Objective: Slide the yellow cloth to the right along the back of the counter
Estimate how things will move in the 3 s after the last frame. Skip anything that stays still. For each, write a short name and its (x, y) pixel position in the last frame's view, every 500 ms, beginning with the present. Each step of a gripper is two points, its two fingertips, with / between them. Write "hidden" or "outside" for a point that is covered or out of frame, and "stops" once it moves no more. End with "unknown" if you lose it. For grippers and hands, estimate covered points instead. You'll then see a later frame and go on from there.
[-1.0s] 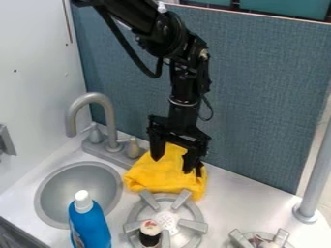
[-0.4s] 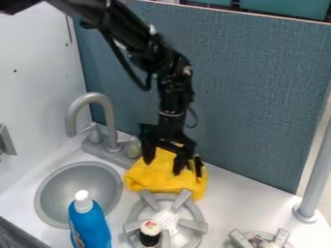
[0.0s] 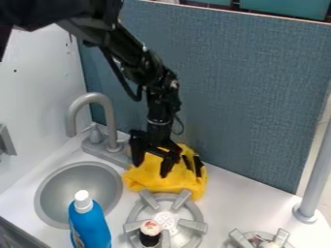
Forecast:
yellow cloth: (168, 172) (168, 172) (168, 172) (182, 178) (225, 192) (232, 196) (232, 196)
black robot gripper: (137, 166)/(163, 177) (142, 169)/(168, 179) (148, 172)/(174, 180) (165, 176)/(190, 184) (212, 188)/(236, 204) (220, 182)/(248, 196) (209, 163)/(239, 179)

